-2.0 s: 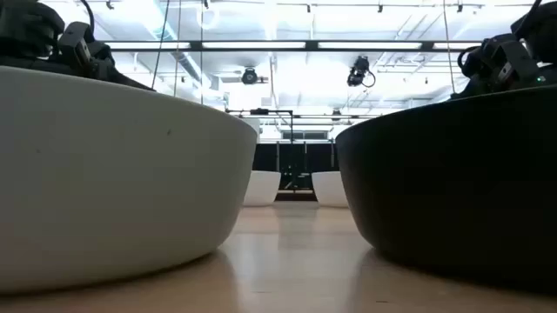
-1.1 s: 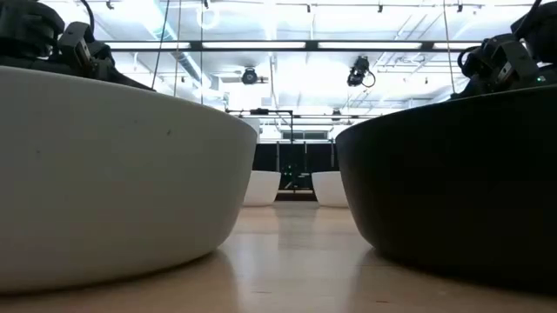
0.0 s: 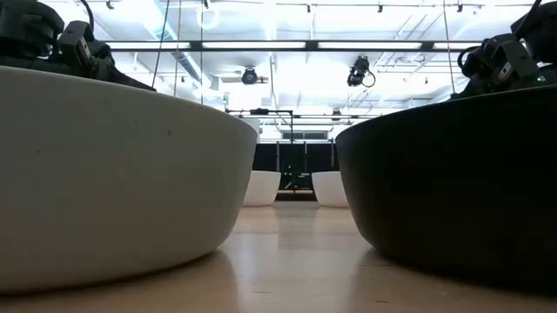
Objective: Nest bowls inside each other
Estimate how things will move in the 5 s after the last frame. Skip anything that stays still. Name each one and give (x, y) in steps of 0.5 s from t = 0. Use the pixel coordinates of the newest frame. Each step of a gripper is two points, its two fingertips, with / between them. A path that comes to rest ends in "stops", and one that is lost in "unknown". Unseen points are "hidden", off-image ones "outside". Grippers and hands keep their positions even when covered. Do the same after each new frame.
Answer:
robot's left gripper: (156, 95)/(155, 94) (156, 95)/(155, 93) (156, 50)/(156, 48) (136, 5)/(135, 4) (162, 5)/(162, 4) (175, 31)/(176, 29) (173, 49)/(174, 46) (168, 61)/(169, 59) stops
robot's right gripper: (423, 119)/(423, 120) (423, 119)/(423, 119) (416, 82)/(416, 83) (420, 37)/(420, 38) (417, 11)/(417, 13) (428, 16)/(428, 17) (417, 44)/(422, 48) (403, 89)/(412, 93) (390, 132)/(398, 134) (376, 159)/(384, 161) (376, 168)/(384, 170)

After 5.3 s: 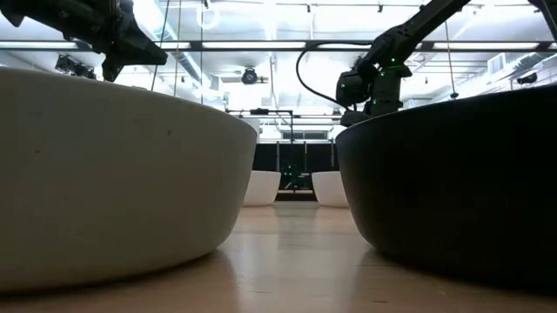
white bowl: (348, 189) (351, 189) (354, 190) (354, 190) (351, 189) (348, 177) (349, 147) (351, 118) (369, 103) (414, 111) (459, 119)
robot's right gripper: (373, 169)/(380, 171) (372, 173)/(380, 174) (374, 168)/(382, 170) (379, 174)/(386, 175) (389, 191)/(396, 193) (379, 194)/(380, 194) (375, 190)/(375, 190) (366, 143)/(366, 143) (379, 87)/(379, 87) (453, 90)/(453, 90) (471, 141)/(471, 141)

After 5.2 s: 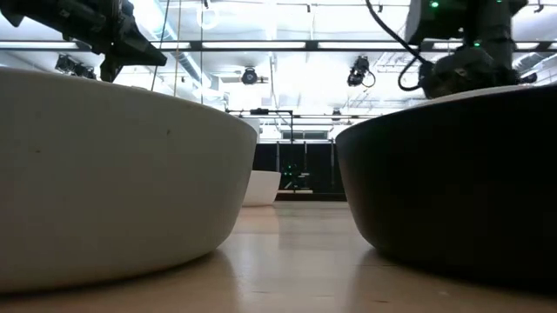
white bowl: (477, 122) hidden hidden hidden (367, 164) (336, 164) (323, 169) (326, 168) (329, 168) (331, 176) (332, 178)
white bowl: hidden hidden hidden hidden (367, 189) (335, 189) (323, 189) (327, 189) (330, 189) stops
robot's left gripper: (168, 64)/(168, 62) (168, 64)/(168, 62) (168, 63)/(168, 62) (168, 63)/(168, 62) (168, 63)/(168, 62) (168, 64)/(168, 62) (168, 63)/(168, 62) (168, 64)/(168, 62) (181, 86)/(182, 84) (188, 116)/(189, 114) (203, 108)/(204, 107)
robot's right gripper: (489, 146)/(489, 146) (519, 149)/(519, 149) (521, 162)/(521, 162) (477, 181)/(477, 181) (406, 181)/(406, 181) (346, 184)/(346, 184) (347, 176)/(347, 177) (346, 175)/(350, 176) (347, 170)/(354, 173) (351, 126)/(359, 132) (359, 93)/(367, 101)

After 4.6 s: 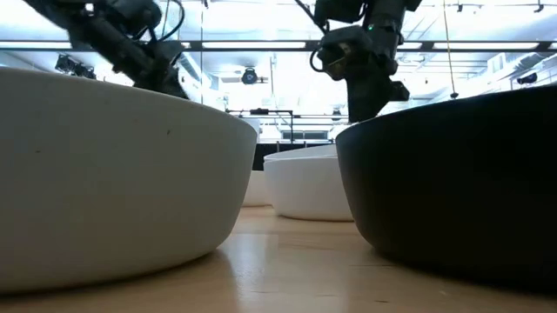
white bowl: (245, 188) (245, 188) (245, 188) (245, 188) (245, 188) (245, 186) (244, 184) (244, 176) (247, 147) (275, 98) (310, 45)
robot's left gripper: (194, 110)/(196, 109) (206, 110)/(207, 110) (215, 137)/(217, 136) (212, 159)/(215, 157) (212, 164)/(218, 161) (209, 184)/(216, 180) (210, 195)/(216, 192) (213, 193)/(214, 193) (223, 167)/(223, 167) (253, 96)/(253, 96) (286, 70)/(286, 70)
robot's right gripper: (356, 121)/(364, 127) (360, 84)/(367, 92) (367, 49)/(374, 58) (366, 52)/(374, 61) (366, 52)/(373, 61) (368, 48)/(375, 57) (371, 57)/(378, 65) (390, 93)/(398, 99) (385, 94)/(393, 100) (395, 84)/(402, 89) (450, 80)/(453, 86)

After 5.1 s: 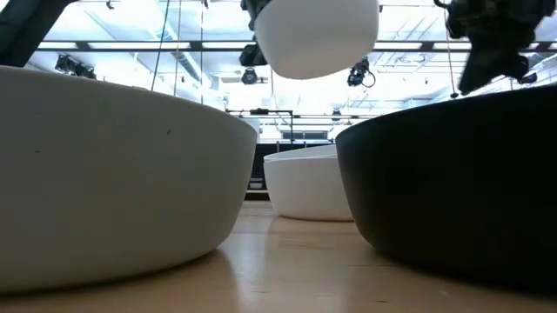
white bowl: (332, 178) (332, 174) (332, 170) (333, 170) (340, 174) (343, 173) (347, 174) stops
white bowl: (332, 189) (332, 189) (332, 189) (333, 189) (340, 189) (343, 189) (347, 189) stops
white bowl: (317, 35) (324, 76) (331, 117) (334, 139) (340, 141) (343, 140) (346, 147) stops
robot's left gripper: (293, 72)/(293, 72) (300, 126)/(300, 126) (301, 151)/(301, 151) (299, 157)/(299, 157) (306, 164)/(307, 163) (305, 163)/(310, 161) (317, 138)/(328, 131) (289, 124)/(300, 117) (274, 109)/(281, 102) (258, 60)/(265, 54) (189, 67)/(196, 63)
robot's right gripper: (461, 90)/(464, 96) (472, 96)/(474, 101) (468, 95)/(470, 100) (467, 94)/(469, 100) (472, 92)/(473, 97) (471, 91)/(472, 96) (471, 91)/(472, 96) (470, 90)/(471, 96) (473, 84)/(474, 90) (481, 80)/(482, 87) (479, 71)/(479, 79)

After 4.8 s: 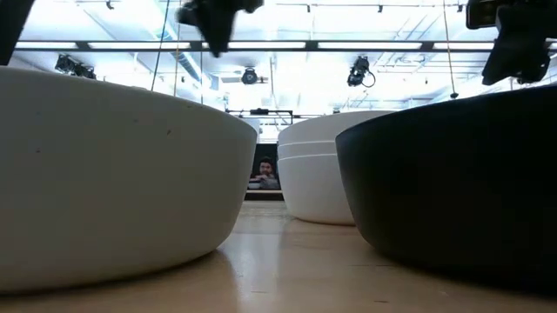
grey bowl: hidden hidden hidden hidden hidden hidden hidden hidden hidden (186, 85) (223, 36)
robot's left gripper: (216, 58)/(223, 53) (154, 89)/(160, 87) (116, 116)/(122, 113) (90, 147)/(95, 147) (96, 165)/(101, 165) (101, 166)/(105, 165) (76, 190)/(82, 189) (83, 193)/(84, 193) (101, 174)/(101, 174) (164, 103)/(164, 103) (206, 62)/(206, 62)
robot's right gripper: (486, 77)/(486, 84) (475, 66)/(475, 74) (473, 62)/(473, 71) (471, 60)/(472, 69) (468, 54)/(468, 63) (468, 54)/(468, 63) (468, 53)/(468, 63) (467, 54)/(468, 63) (464, 57)/(464, 66) (464, 68)/(464, 76) (464, 68)/(464, 76)

